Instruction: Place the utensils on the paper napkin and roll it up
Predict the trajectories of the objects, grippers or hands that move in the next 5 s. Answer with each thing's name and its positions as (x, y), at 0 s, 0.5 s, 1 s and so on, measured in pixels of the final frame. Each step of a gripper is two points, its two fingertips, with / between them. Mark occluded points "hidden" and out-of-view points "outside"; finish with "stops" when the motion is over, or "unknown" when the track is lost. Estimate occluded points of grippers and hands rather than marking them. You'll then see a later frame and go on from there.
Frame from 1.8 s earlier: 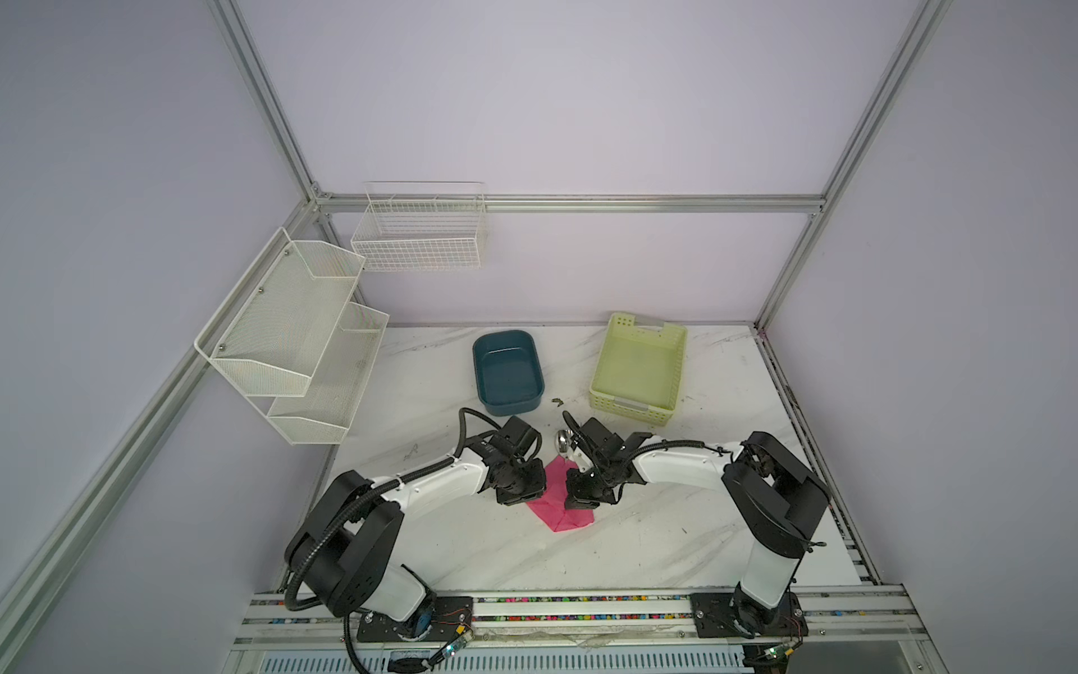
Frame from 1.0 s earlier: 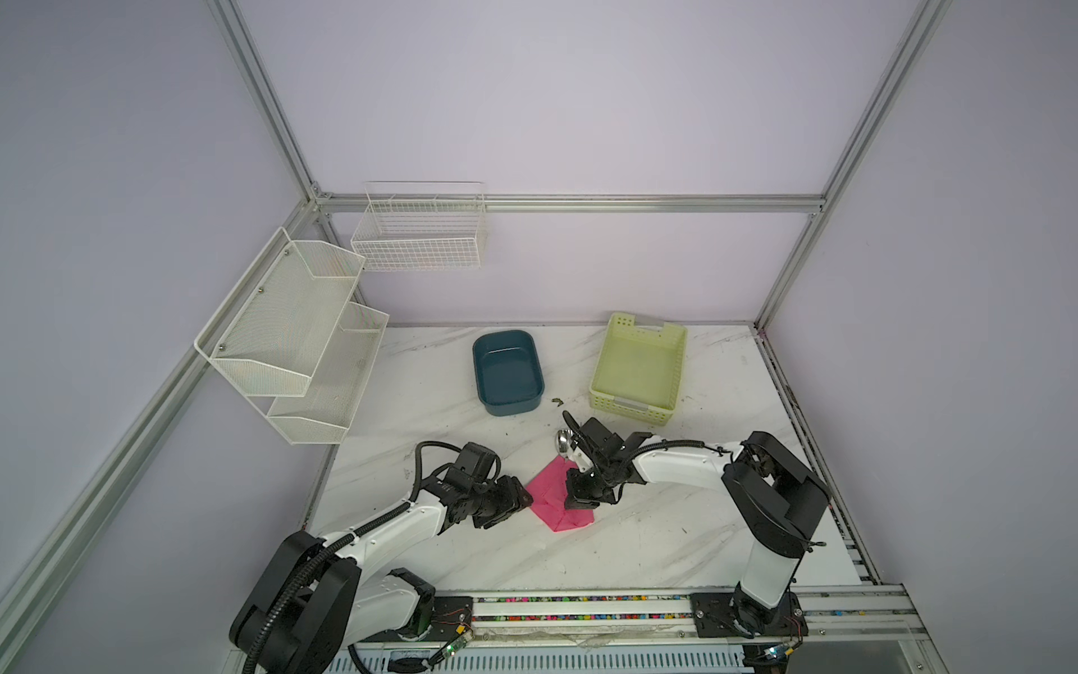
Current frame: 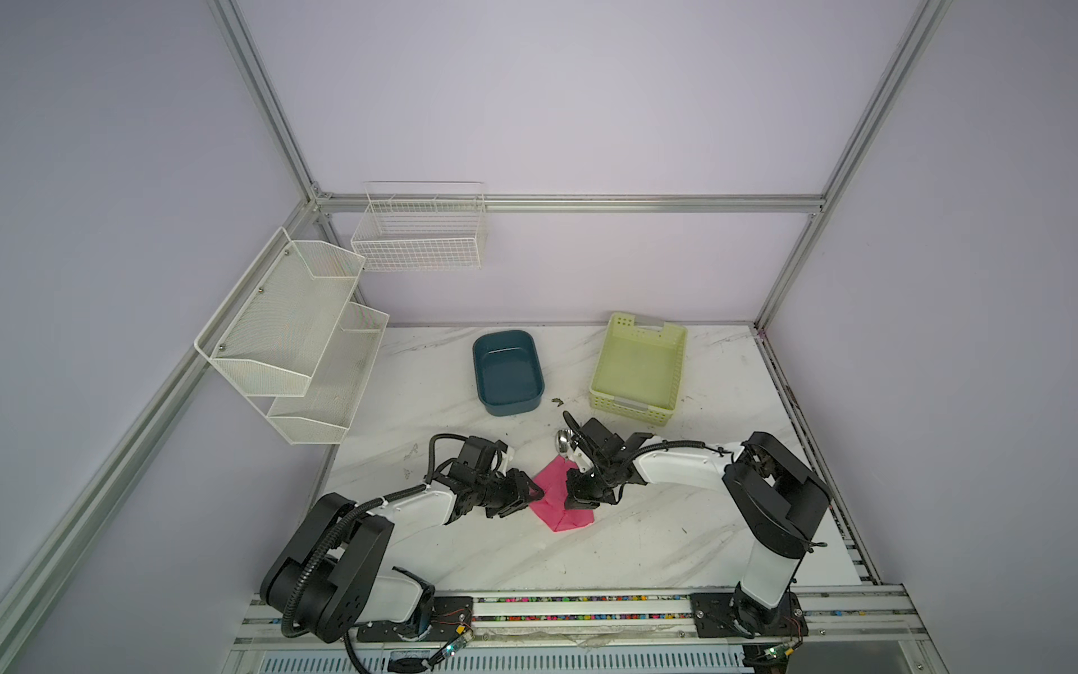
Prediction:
robot's left gripper: (530, 502)/(542, 494) (531, 495)/(536, 493) (552, 486)/(554, 485) (562, 496)/(564, 495) (561, 497)/(563, 496) (561, 496)/(562, 495) (566, 488)/(568, 487) (580, 487)/(581, 486) stops
robot's right gripper: (567, 507)/(568, 507) (567, 507)/(568, 507) (567, 507)/(568, 507) (567, 507)/(568, 507) (572, 518)/(573, 518) (573, 523)/(574, 524) (573, 523)/(574, 524) (574, 523)/(575, 523) (575, 514)/(576, 514) (587, 503)/(593, 504) (587, 509)/(597, 511)

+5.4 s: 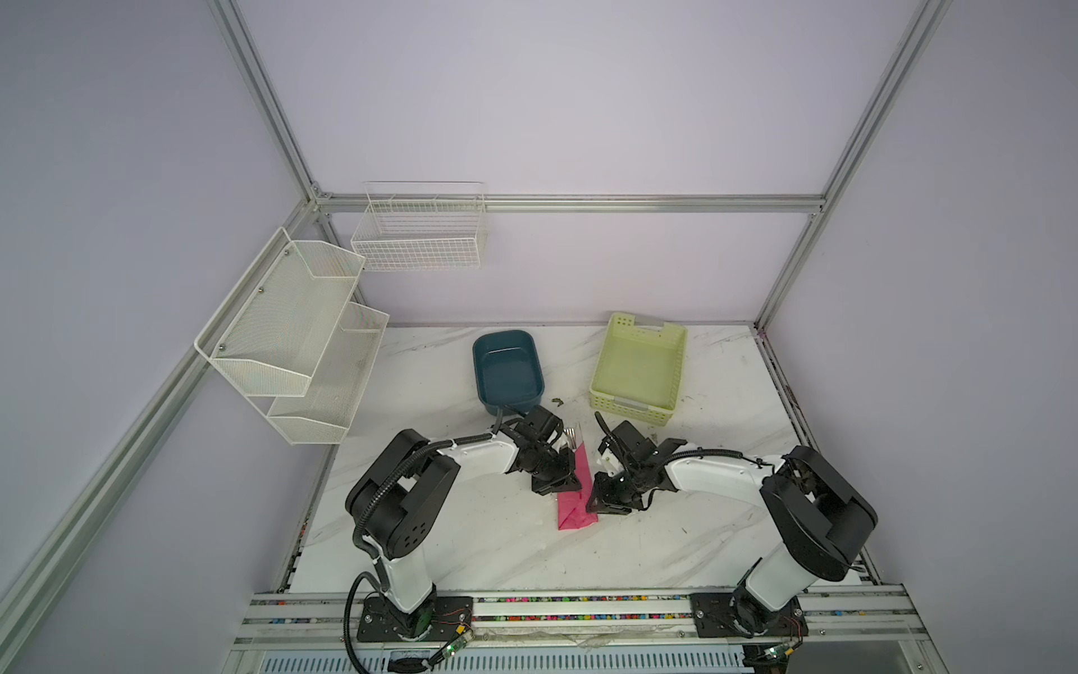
robot's left gripper: (580, 487)/(581, 487) (590, 467)/(592, 466) (597, 473)/(598, 472) (599, 477)/(600, 476) (600, 476)/(600, 475) (600, 476)/(600, 476) (600, 476)/(600, 476) (603, 477)/(604, 477) (606, 474)/(606, 474) stops

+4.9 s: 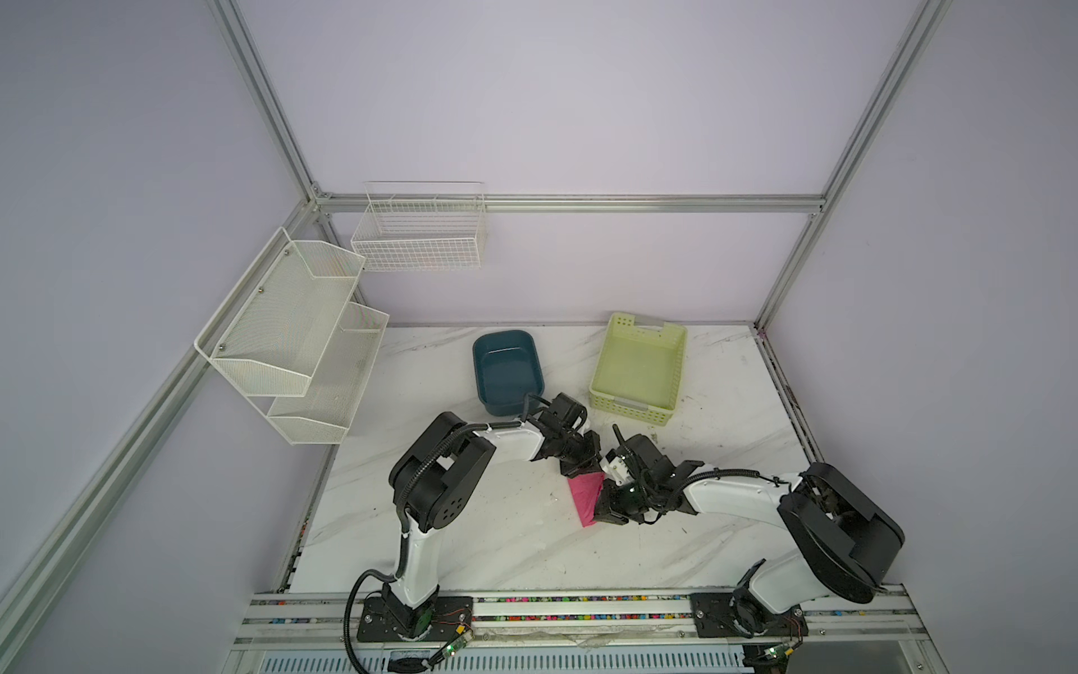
robot's left gripper: (608, 468)/(609, 467) (611, 471)/(612, 471) (612, 472)/(613, 472) (613, 473)/(613, 473) (613, 473)/(613, 473) (613, 473)/(613, 473) (601, 473)/(608, 470) (591, 446)/(601, 443) (582, 487)/(588, 485) (588, 497)/(593, 496) (588, 497)/(593, 496)
robot's right gripper: (590, 518)/(590, 518) (592, 518)/(595, 520) (601, 509)/(607, 511) (583, 503)/(590, 506) (593, 508)/(600, 510) (598, 512)/(603, 513) (600, 513)/(602, 514) (597, 514)/(599, 515) (595, 521)/(596, 522) (593, 518)/(598, 521) (601, 491)/(619, 502)

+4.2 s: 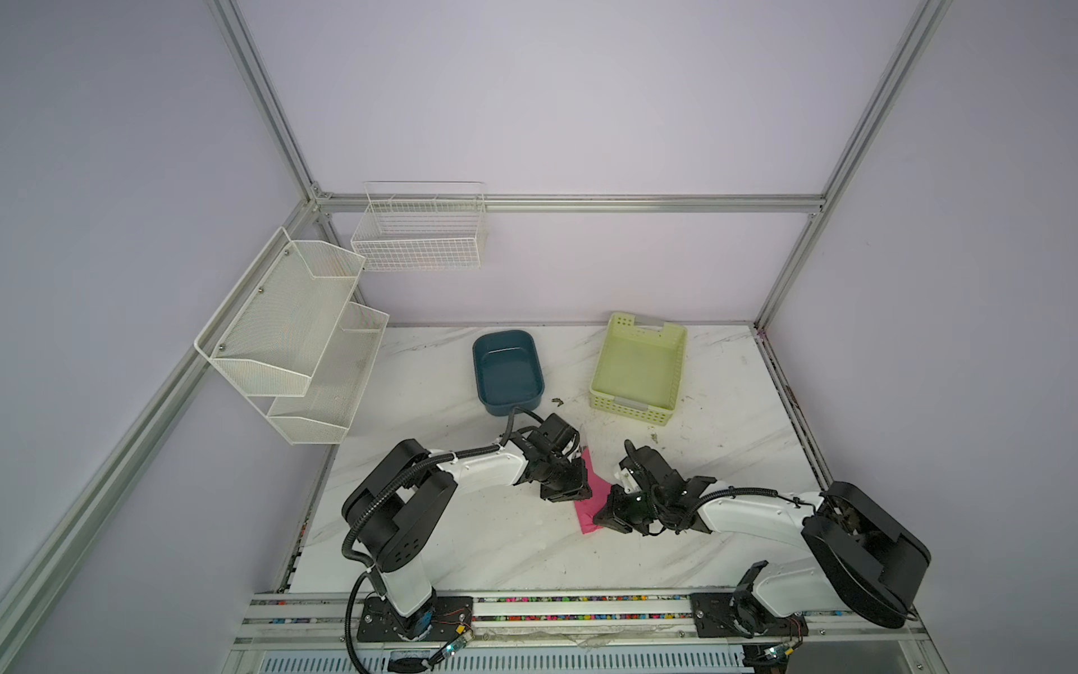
robot's left gripper: (586, 496)/(591, 494) (588, 497)/(593, 496) (588, 497)/(593, 496) (588, 497)/(593, 496) (588, 497)/(593, 496) (588, 497)/(593, 496) (585, 496)/(591, 495) (602, 452)/(607, 451) (597, 466)/(601, 465) stops
robot's right gripper: (595, 521)/(596, 522) (596, 503)/(605, 509) (598, 498)/(616, 510) (595, 502)/(607, 514) (599, 500)/(606, 509) (599, 495)/(605, 502) (602, 496)/(603, 498) (603, 498)/(603, 498) (603, 498)/(604, 498) (609, 492)/(610, 493) (614, 496)/(615, 497)

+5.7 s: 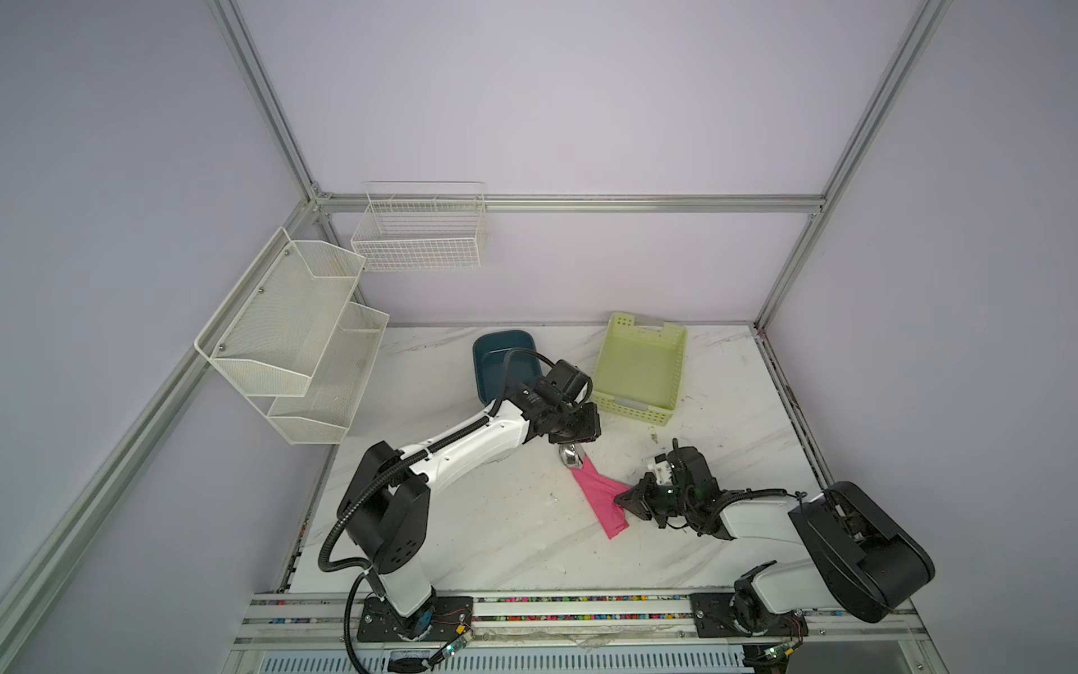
robot's left gripper: (593, 435)/(601, 433) (595, 497)/(600, 496) (599, 512)/(604, 511) (600, 513)/(604, 512) (600, 513)/(604, 512) (600, 513)/(604, 513) (600, 513)/(604, 513) (600, 513)/(604, 513) (599, 514)/(603, 513) (591, 513)/(597, 512) (561, 494)/(568, 492)
robot's right gripper: (618, 500)/(618, 501) (611, 515)/(611, 515) (609, 515)/(610, 516) (613, 507)/(615, 509) (626, 493)/(634, 497) (600, 491)/(601, 491) (624, 497)/(625, 498) (610, 499)/(612, 501) (606, 512)/(607, 512) (604, 512)/(610, 515) (592, 504)/(607, 511)

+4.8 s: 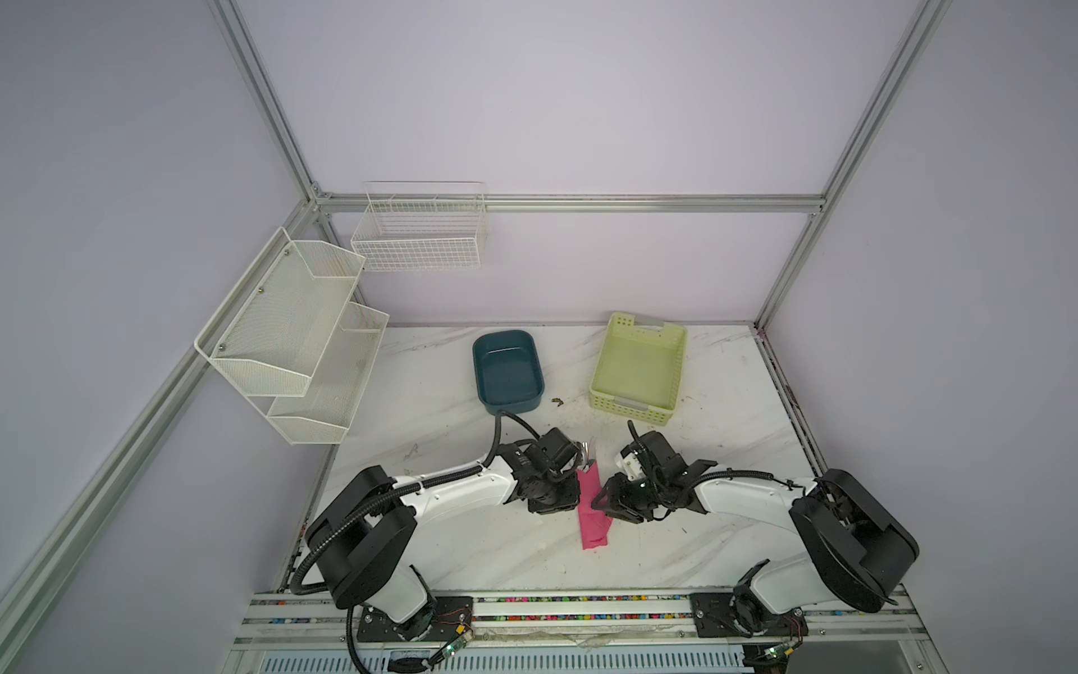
robot's left gripper: (569, 505)/(576, 503) (549, 494)/(556, 492) (541, 500)/(548, 498) (548, 498)/(556, 495) (568, 499)/(577, 495) (569, 506)/(583, 499) (578, 499)/(592, 491) (586, 499)/(599, 490) stops

